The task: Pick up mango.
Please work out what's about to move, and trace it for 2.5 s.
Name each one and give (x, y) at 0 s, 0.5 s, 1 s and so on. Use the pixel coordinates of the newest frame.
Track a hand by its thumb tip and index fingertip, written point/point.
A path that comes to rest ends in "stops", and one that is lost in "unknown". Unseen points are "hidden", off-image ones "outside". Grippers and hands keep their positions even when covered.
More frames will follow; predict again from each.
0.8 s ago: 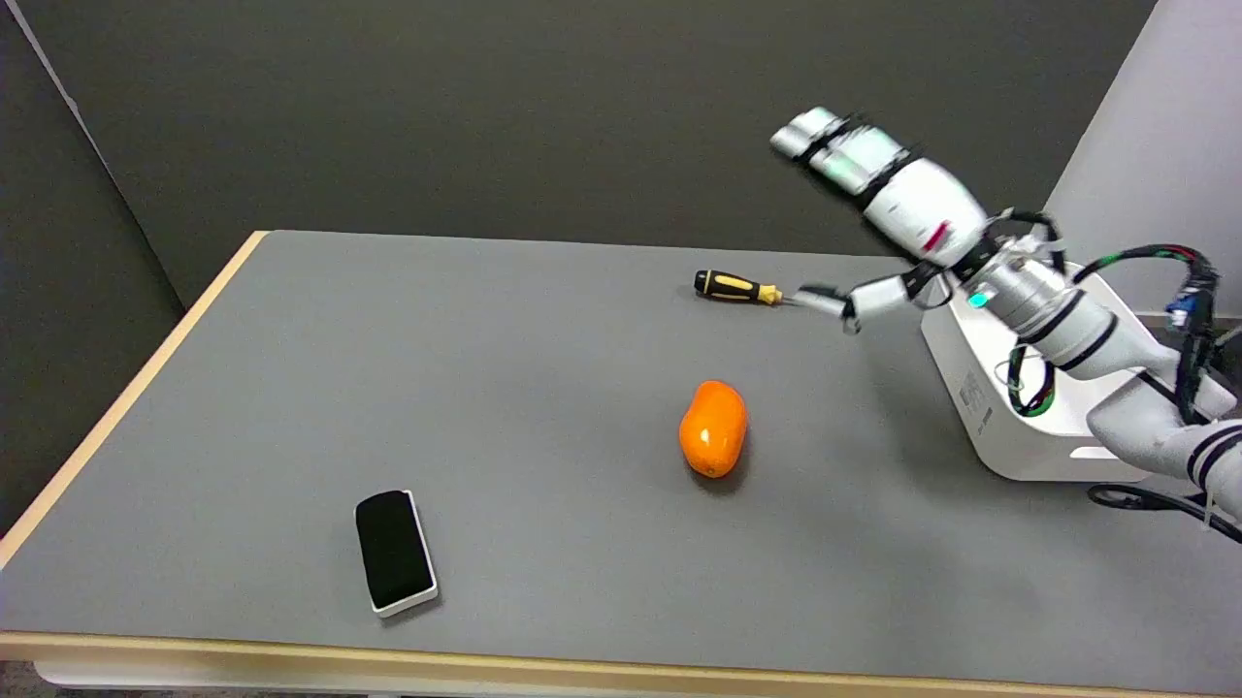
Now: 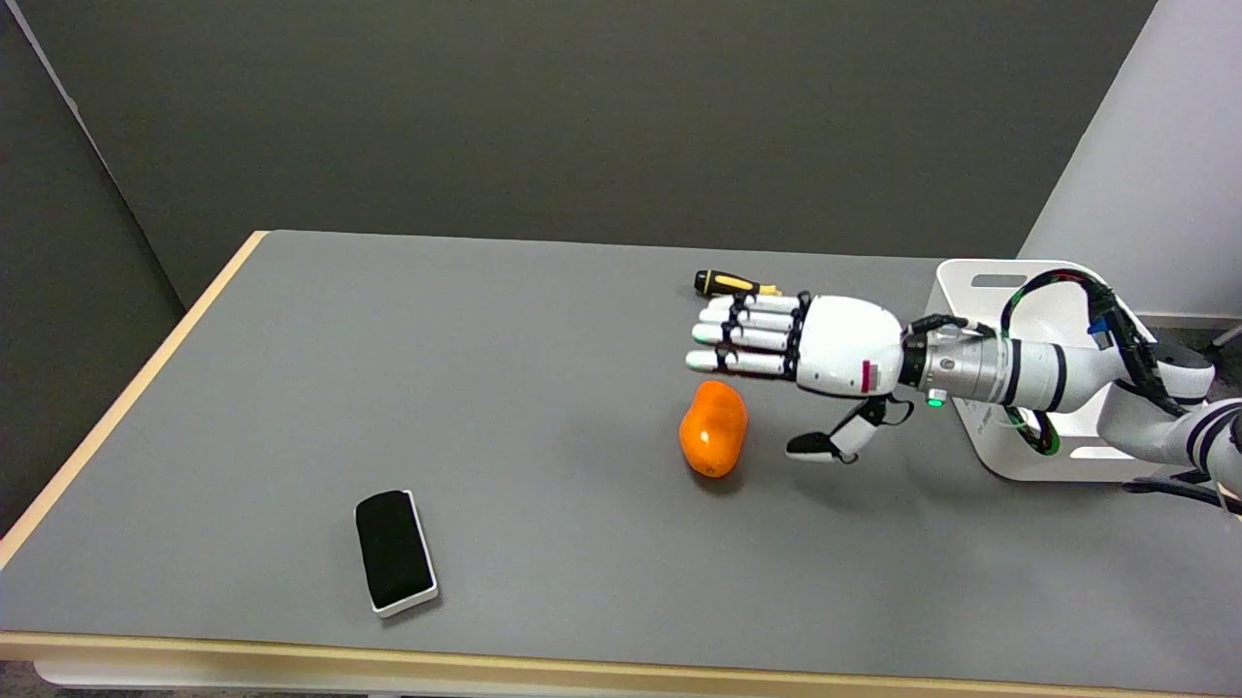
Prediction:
white five-fingered robot hand: (788, 448)/(687, 361) (784, 467)/(676, 405) (756, 471)/(647, 419) (737, 458)/(637, 416) (725, 444)/(638, 410) (720, 442)/(662, 407)

